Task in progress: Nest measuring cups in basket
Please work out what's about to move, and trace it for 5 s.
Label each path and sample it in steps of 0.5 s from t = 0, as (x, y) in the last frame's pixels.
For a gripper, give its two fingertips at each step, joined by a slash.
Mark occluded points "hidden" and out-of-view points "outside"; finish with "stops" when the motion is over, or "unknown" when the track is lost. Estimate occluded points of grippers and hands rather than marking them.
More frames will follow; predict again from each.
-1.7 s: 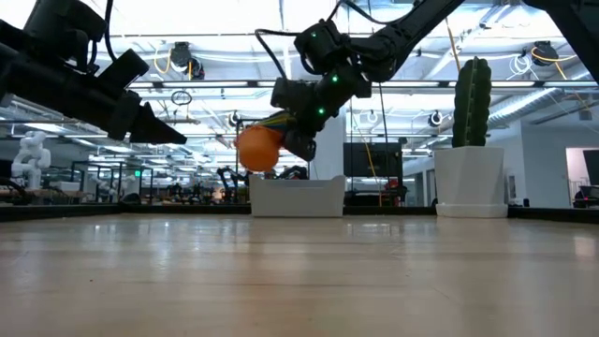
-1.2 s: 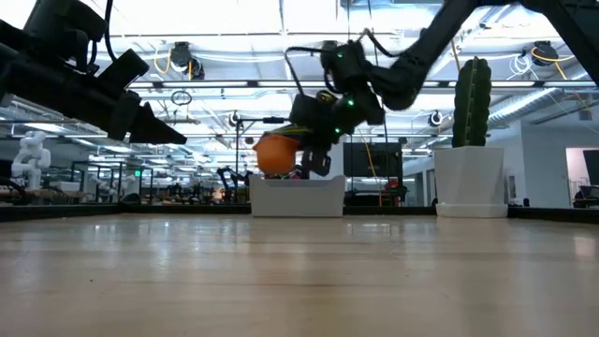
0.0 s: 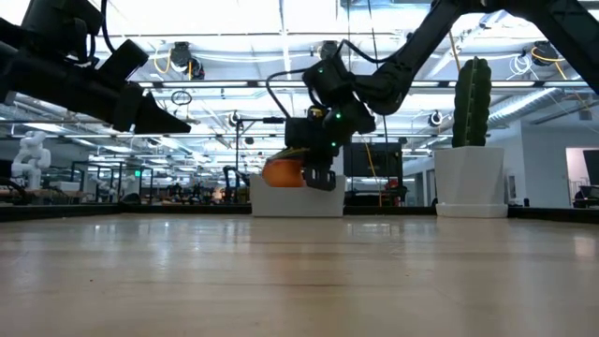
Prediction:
stack of colorful nested measuring cups: (285, 174) (288, 182) (290, 190) (292, 193) (294, 193) (297, 193) (299, 193) stops
white plastic basket: (298, 197) (298, 197) (298, 197) (300, 197) (303, 197) (308, 197) stops
robot's left gripper: (188, 127)/(190, 128) (188, 127)/(190, 128) (189, 126)/(191, 127) (188, 128)/(190, 129) (187, 129)/(190, 130) (188, 129)/(190, 130) (188, 129)/(190, 130) (188, 128)/(190, 129) (191, 122)/(194, 122) (198, 114)/(199, 113) (193, 108)/(193, 106)
robot's right gripper: (304, 166)/(304, 164) (305, 167)/(305, 165) (307, 180)/(306, 177) (304, 187)/(304, 176) (305, 188)/(304, 171) (312, 193)/(311, 176) (312, 187)/(312, 172) (314, 188)/(316, 176) (308, 130)/(313, 129) (324, 102)/(324, 102) (376, 106)/(375, 107)

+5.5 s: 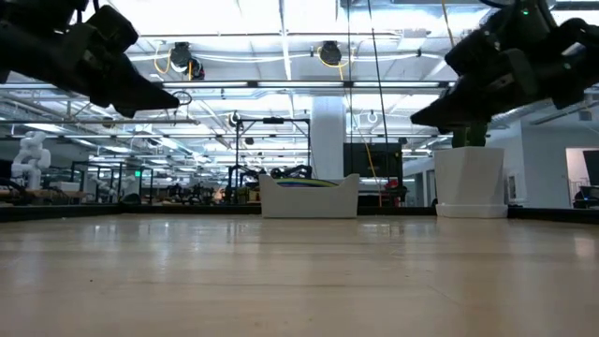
robot's left gripper: (178, 102)/(178, 102) (174, 105)/(174, 105) (174, 108)/(174, 108) (176, 94)/(176, 94) (173, 86)/(173, 86) (171, 82)/(171, 82) (170, 86)/(170, 86) (159, 78)/(159, 78) (145, 94)/(145, 94) (134, 79)/(134, 79) (134, 72)/(134, 72)
robot's right gripper: (408, 117)/(408, 118) (437, 123)/(436, 123) (454, 112)/(454, 112) (469, 98)/(469, 99) (492, 69)/(492, 69) (490, 76)/(490, 76) (490, 78)/(490, 78) (488, 57)/(488, 57) stops

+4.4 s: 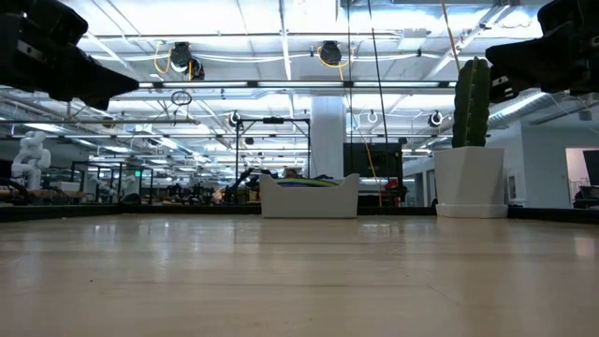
robot's left gripper: (137, 87)/(137, 87) (135, 73)/(134, 73) (134, 78)/(133, 77) (135, 84)/(135, 84) (142, 76)/(142, 75) (143, 77)/(143, 77) (143, 77)/(143, 76) (145, 69)/(145, 69) (145, 86)/(145, 86) stops

